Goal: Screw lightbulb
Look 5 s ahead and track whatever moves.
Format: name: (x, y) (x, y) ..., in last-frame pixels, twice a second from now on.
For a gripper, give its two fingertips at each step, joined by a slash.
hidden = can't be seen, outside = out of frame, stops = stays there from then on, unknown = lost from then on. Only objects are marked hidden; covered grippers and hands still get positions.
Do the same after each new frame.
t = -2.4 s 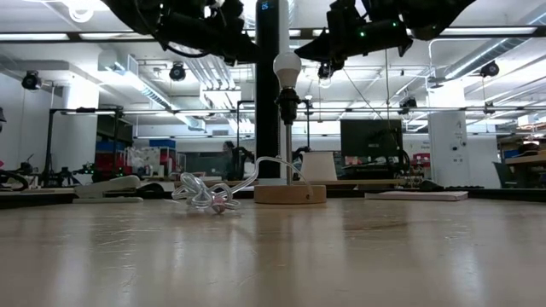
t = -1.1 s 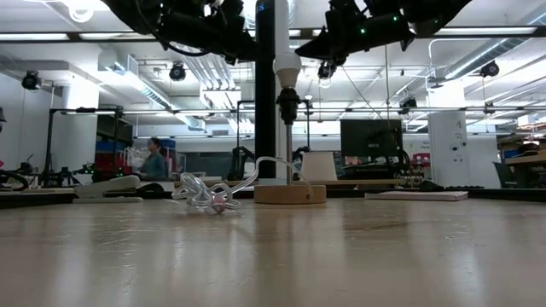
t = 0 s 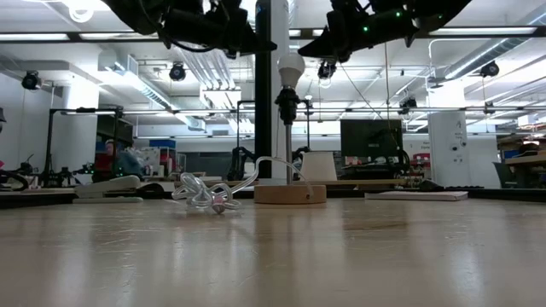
robot's left gripper: (275, 48)/(275, 48) (276, 46)/(276, 46) (280, 50)/(280, 50) (281, 55)/(281, 55) (280, 57)/(280, 57) (279, 61)/(279, 61) (277, 62)/(277, 62) (270, 69)/(270, 69) (272, 66)/(272, 66) (275, 68)/(275, 68) (272, 71)/(272, 71)
robot's right gripper: (300, 55)/(300, 55) (299, 53)/(299, 53) (299, 51)/(299, 51) (298, 47)/(298, 47) (305, 62)/(305, 62) (302, 64)/(302, 64) (302, 64)/(302, 64) (306, 59)/(306, 60) (305, 65)/(305, 65) (304, 64)/(304, 64) (302, 62)/(302, 62)

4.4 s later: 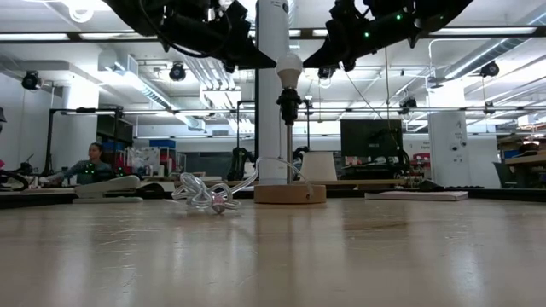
robot's left gripper: (275, 65)/(275, 65) (273, 69)/(273, 69) (264, 65)/(264, 65) (272, 64)/(272, 64) (269, 68)/(269, 68) (268, 64)/(268, 64) (262, 66)/(262, 66) (272, 61)/(272, 61) (271, 62)/(271, 62) (271, 62)/(271, 62) (272, 69)/(272, 69)

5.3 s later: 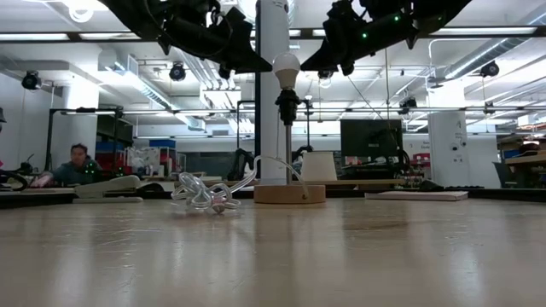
white light bulb: (287, 72) (286, 72) (284, 69) (283, 69) (289, 69) (290, 64) (291, 86) (340, 148) (403, 180) (391, 183) (380, 186)
robot's left gripper: (273, 68)/(273, 68) (273, 71)/(273, 71) (269, 66)/(269, 66) (260, 70)/(260, 70) (274, 67)/(274, 67) (275, 63)/(275, 63) (275, 59)/(275, 59) (275, 62)/(275, 62) (271, 71)/(271, 71) (286, 50)/(286, 50) (320, 90)/(320, 90)
robot's right gripper: (301, 68)/(301, 68) (301, 69)/(301, 69) (301, 71)/(301, 71) (304, 73)/(304, 73) (302, 69)/(302, 69) (301, 65)/(301, 65) (301, 65)/(301, 65) (304, 72)/(304, 72) (370, 125)/(370, 125) (460, 102)/(459, 103) (502, 152)/(501, 152)

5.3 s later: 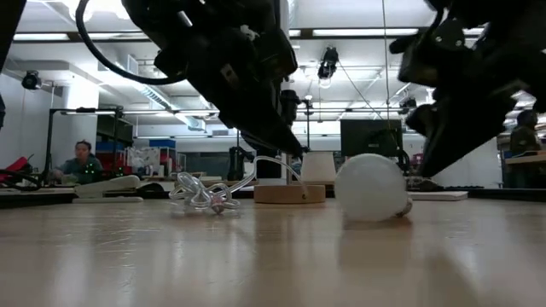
white light bulb: (373, 188) (336, 188) (326, 188) (324, 188) (325, 188) (329, 157) (310, 50) (298, 52) (290, 57) (288, 66) (287, 72)
robot's left gripper: (299, 152)/(299, 152) (300, 151)/(300, 151) (295, 163)/(295, 163) (311, 145)/(311, 145) (315, 120)/(315, 120) (306, 22)/(306, 22) (284, 6)/(284, 6) (260, 7)/(260, 7) (267, 24)/(267, 24) (284, 44)/(284, 44) (289, 47)/(289, 47)
robot's right gripper: (423, 175)/(423, 175) (381, 192)/(372, 187) (349, 175)/(341, 161) (334, 190)/(337, 184) (334, 216)/(336, 212) (340, 170)/(337, 169) (307, 66)/(306, 70) (293, 55)/(291, 60) (282, 64)/(280, 70) (280, 75)/(278, 81) (280, 82)/(279, 87)

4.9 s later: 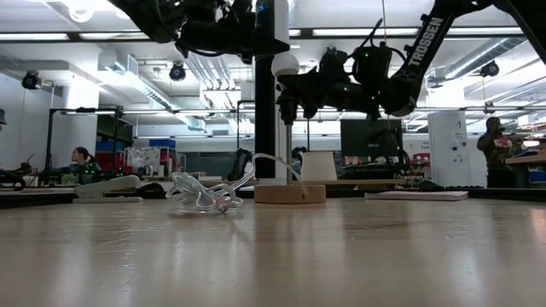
robot's right gripper: (280, 81)/(279, 87) (281, 80)/(279, 91) (282, 79)/(279, 90) (291, 82)/(290, 92) (305, 84)/(308, 88) (297, 83)/(297, 84) (296, 81)/(296, 81) (298, 78)/(298, 78) (300, 80)/(300, 80) stops

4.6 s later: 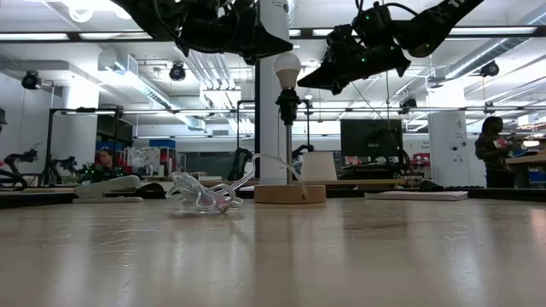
robot's left gripper: (290, 48)/(290, 48) (290, 47)/(290, 47) (288, 42)/(288, 42) (278, 39)/(278, 39) (274, 62)/(274, 62) (272, 64)/(272, 64) (272, 66)/(272, 66) (267, 72)/(267, 72) (276, 57)/(276, 57) (278, 67)/(278, 67) (277, 68)/(277, 68)

